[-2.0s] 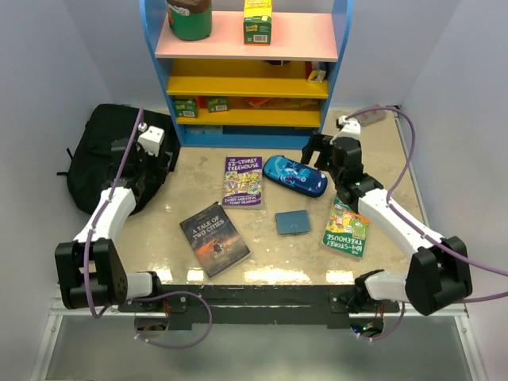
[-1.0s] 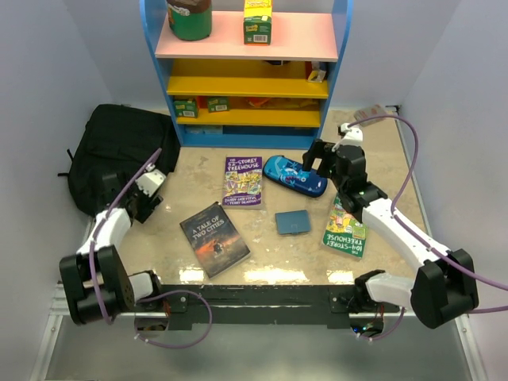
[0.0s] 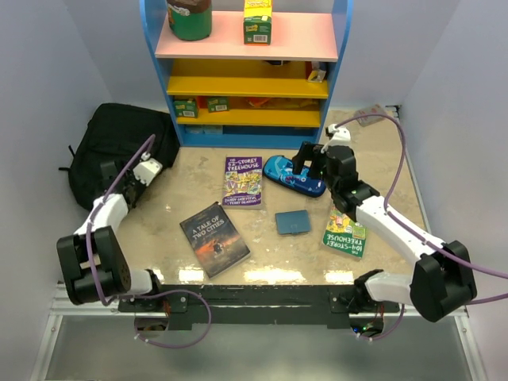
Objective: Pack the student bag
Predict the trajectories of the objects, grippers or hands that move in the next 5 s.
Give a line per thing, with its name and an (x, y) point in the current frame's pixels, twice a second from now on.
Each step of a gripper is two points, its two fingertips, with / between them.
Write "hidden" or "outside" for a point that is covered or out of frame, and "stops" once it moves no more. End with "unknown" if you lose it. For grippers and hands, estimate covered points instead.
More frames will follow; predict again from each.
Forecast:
black backpack: (122, 156) (129, 167) (177, 195) (189, 210) (190, 211) (190, 211) (197, 202) (199, 201) (198, 209) stops
robot's left gripper: (131, 193)/(132, 194) (135, 176)/(136, 177) (176, 194)/(180, 203) (192, 168)/(206, 194) (122, 177)/(145, 190) (123, 208)/(143, 222) (147, 223)/(157, 244) (135, 176)/(151, 198) (136, 158)/(158, 169) (143, 171)/(165, 177) (157, 181)/(167, 184)
robot's right gripper: (293, 159)/(319, 161) (279, 158)/(305, 158) (247, 169)/(272, 164) (244, 182)/(269, 178) (219, 230)/(243, 223) (220, 236)/(229, 234) (234, 208)/(234, 208) (241, 203)/(242, 202) (238, 214)/(238, 213) stops

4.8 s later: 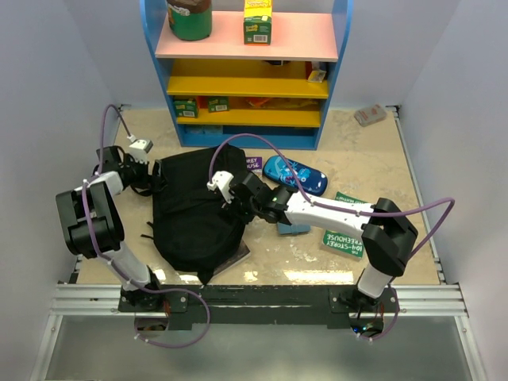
black backpack: (198, 210) (200, 211) (203, 215) (208, 221) (210, 223) (210, 223) (207, 223) (206, 220) (206, 217) (205, 217) (202, 219)
robot's left gripper: (147, 176)/(168, 182) (162, 183)/(163, 183) (154, 195)/(154, 195) (141, 217)/(150, 225) (149, 189)/(162, 208) (167, 166)/(181, 185) (159, 181)/(171, 193) (154, 206)/(160, 213) (155, 180)/(166, 204) (181, 178)/(184, 204) (193, 176)/(193, 198)
robot's right gripper: (236, 213)/(236, 213) (236, 211)/(236, 211) (232, 176)/(233, 176) (254, 196)/(256, 194) (248, 178)/(263, 170) (252, 209)/(273, 204) (259, 221)/(274, 218) (261, 204)/(262, 204) (257, 195)/(257, 195) (251, 197)/(251, 197) (245, 201)/(246, 201)

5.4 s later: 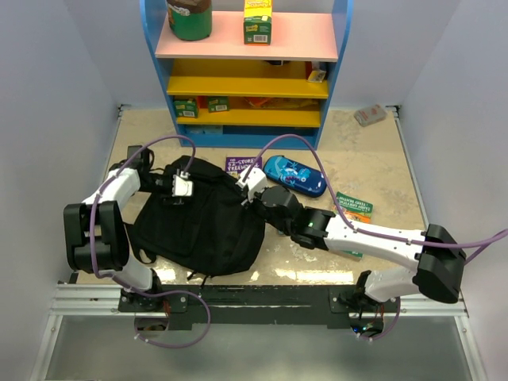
black backpack: (199, 220) (198, 220) (199, 221) (205, 223) (211, 225) (211, 225) (211, 225) (211, 225) (211, 225) (211, 225) (212, 221)
robot's left gripper: (191, 179)/(190, 198) (198, 184)/(197, 192) (196, 197)/(196, 197) (192, 208)/(192, 208) (192, 213)/(192, 213) (195, 206)/(195, 206) (196, 209)/(196, 209) stops
robot's right gripper: (243, 200)/(244, 200) (241, 201)/(241, 201) (244, 200)/(244, 200) (258, 189)/(259, 189) (251, 184)/(270, 178) (212, 198)/(228, 190) (201, 198)/(214, 193) (204, 177)/(221, 168) (217, 189)/(228, 172) (216, 190)/(218, 185) (218, 185)/(218, 185)

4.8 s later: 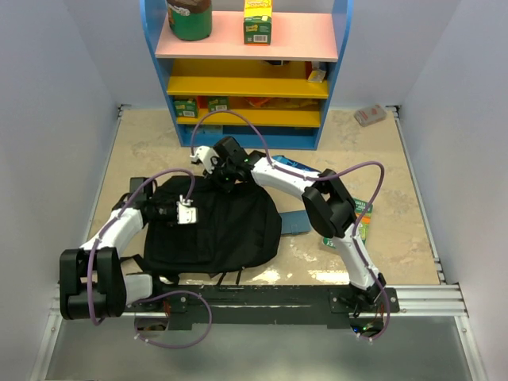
black backpack: (212, 225) (213, 212) stops
robot's left gripper: (198, 211)/(198, 211) (193, 224)/(193, 224) (185, 238)/(184, 241) (186, 184)/(189, 194) (203, 195)/(207, 207) (209, 191)/(216, 215) (199, 192)/(210, 215) (194, 196)/(203, 212) (201, 207)/(201, 207) (196, 189)/(204, 200) (200, 191)/(210, 204)
robot's right gripper: (217, 188)/(217, 187) (222, 174)/(222, 174) (222, 172)/(227, 167) (220, 165)/(236, 155) (232, 203)/(247, 195) (219, 210)/(233, 205) (204, 200)/(219, 197) (218, 207)/(224, 206) (222, 209)/(226, 208) stops

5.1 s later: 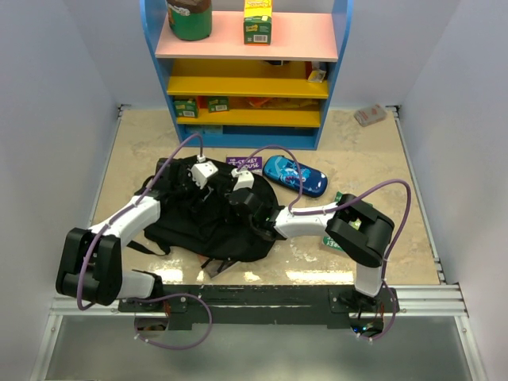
small blue wallet: hidden hidden hidden hidden hidden (293, 221) (291, 216) (290, 205) (293, 213) (300, 239) (302, 245)
robot's left gripper: (196, 188)/(207, 201) (193, 188)/(206, 203) (199, 200)/(199, 200) (200, 195)/(200, 195) stops
robot's right gripper: (222, 210)/(224, 209) (223, 210)/(224, 210) (223, 211)/(227, 210) (238, 207)/(252, 205) (295, 208)/(319, 214) (296, 216)/(318, 223) (292, 215)/(294, 216) (304, 193)/(304, 193) (271, 170)/(271, 170) (253, 189)/(279, 195) (284, 228)/(311, 236)

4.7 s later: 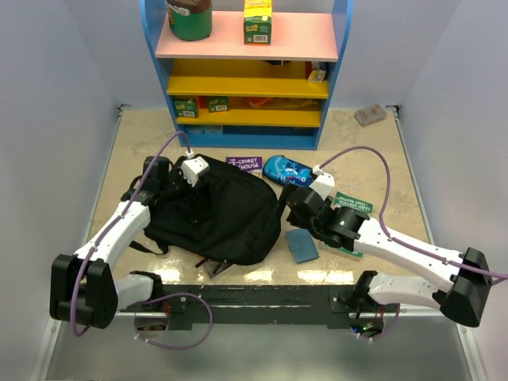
small blue wallet: (302, 245) (302, 245) (303, 246) (278, 215) (243, 204) (218, 199) (216, 199) (213, 200) (211, 205) (206, 206) (198, 206)
robot's right gripper: (274, 206)/(301, 214) (286, 235)/(313, 242) (295, 236)/(311, 242) (284, 211)/(296, 215) (212, 193)/(226, 194) (219, 196)/(241, 195) (220, 201)/(235, 195) (221, 204)/(222, 204) (217, 211)/(218, 211) (208, 211)/(209, 211) (200, 202)/(201, 203)

